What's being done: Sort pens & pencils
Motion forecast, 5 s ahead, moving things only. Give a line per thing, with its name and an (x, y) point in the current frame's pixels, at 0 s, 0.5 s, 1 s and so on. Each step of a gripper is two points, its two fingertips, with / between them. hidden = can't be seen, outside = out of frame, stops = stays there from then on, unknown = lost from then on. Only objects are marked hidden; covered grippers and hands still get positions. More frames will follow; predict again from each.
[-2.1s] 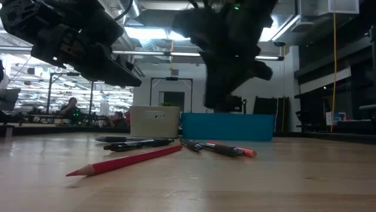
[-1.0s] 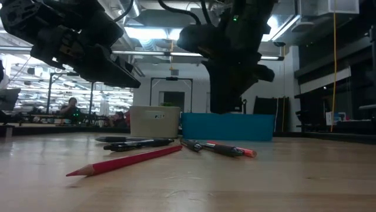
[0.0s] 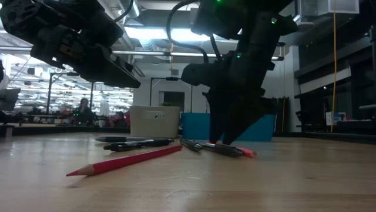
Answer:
red-orange pencil: (231, 148) (231, 148) (231, 148) (235, 148) (241, 148) (241, 148) (242, 148) (244, 147) (243, 142) (242, 137) (239, 126)
robot's right gripper: (212, 142)/(224, 145) (221, 160)/(233, 160) (223, 157)/(234, 158) (229, 159)/(234, 159) (229, 159)/(235, 158) (230, 162)/(235, 162) (232, 162)/(235, 162) (231, 162)/(234, 162) (227, 148)/(229, 148) (229, 147)/(231, 146) (228, 125)/(230, 125)

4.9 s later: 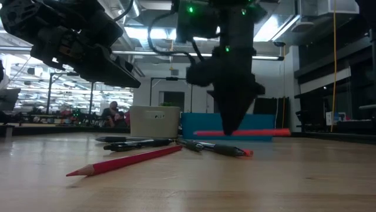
red-orange pencil: (241, 132) (229, 99) (221, 77) (222, 69) (222, 65) (223, 59) (224, 53) hidden hidden hidden hidden
robot's right gripper: (228, 135)/(231, 134) (214, 94)/(216, 94) (211, 77)/(212, 77) (214, 70)/(215, 70) (214, 61)/(215, 61) (215, 59)/(216, 59) (218, 52)/(219, 52) (218, 60)/(218, 60) (215, 57)/(215, 57) (230, 92)/(230, 92) (222, 97)/(223, 97)

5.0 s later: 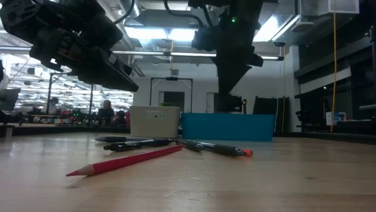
red colored pencil: (126, 161) (126, 161) (126, 161) (126, 161) (126, 162) (125, 163) (92, 175) (108, 175) stops
orange pencil: (223, 148) (223, 148) (223, 148) (223, 148) (222, 148) (219, 148) (207, 147) (207, 147) (212, 146) (214, 146) (210, 144)
black gel pen: (191, 145) (191, 145) (191, 145) (191, 145) (189, 145) (182, 145) (149, 144) (143, 145) (150, 145) stops
black gel pen: (138, 145) (138, 145) (138, 145) (138, 145) (138, 145) (138, 145) (125, 145) stops
black gel pen: (134, 140) (134, 140) (134, 140) (134, 140) (134, 140) (133, 140) (119, 140) stops
robot's right gripper: (222, 97)/(223, 97) (212, 92)/(218, 94) (215, 111)/(222, 113) (212, 121)/(219, 122) (213, 141)/(220, 141) (215, 156)/(222, 155) (220, 161)/(227, 159) (220, 162)/(225, 160) (222, 161)/(223, 160) (221, 159)/(222, 159) (208, 141)/(209, 141)

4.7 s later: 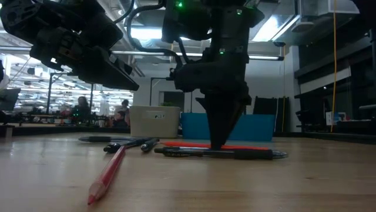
orange pencil: (214, 146) (207, 143) (203, 141) (201, 142) (197, 145) (196, 145) (196, 145) (197, 145) (197, 145) (213, 145) (213, 145)
robot's right gripper: (216, 151)/(217, 150) (208, 141)/(209, 140) (207, 139)/(208, 139) (206, 138)/(207, 138) (190, 135)/(194, 135) (183, 152)/(189, 152) (190, 157)/(194, 156) (193, 157)/(196, 157) (192, 155)/(194, 155) (200, 141)/(202, 141) (199, 140)/(201, 140)

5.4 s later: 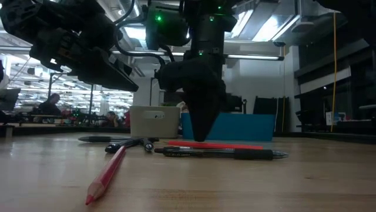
orange pencil: (213, 145) (222, 145) (231, 144) (236, 143) (236, 143) (236, 143) (235, 143) (233, 143) (233, 142) (231, 138) (229, 134)
robot's right gripper: (199, 141)/(201, 141) (202, 153)/(204, 152) (216, 136)/(219, 133) (215, 137)/(219, 133) (216, 138)/(220, 135) (220, 149)/(224, 146) (218, 151)/(220, 149) (221, 155)/(223, 154) (221, 155)/(223, 154) (217, 145)/(218, 145) (215, 137)/(216, 137)

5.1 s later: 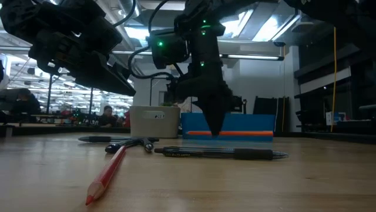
orange pencil: (229, 133) (223, 108) (213, 89) (216, 89) (220, 86) (220, 87) (225, 106) hidden hidden hidden hidden
robot's left gripper: (134, 94)/(129, 92) (134, 94)/(129, 92) (133, 95)/(128, 93) (130, 99)/(125, 98) stops
robot's right gripper: (216, 134)/(217, 134) (212, 110)/(213, 109) (204, 89)/(205, 89) (207, 89)/(208, 89) (212, 85)/(213, 85) (213, 87)/(214, 86) (212, 101)/(213, 101) (220, 130)/(221, 130) (215, 131)/(216, 131) stops

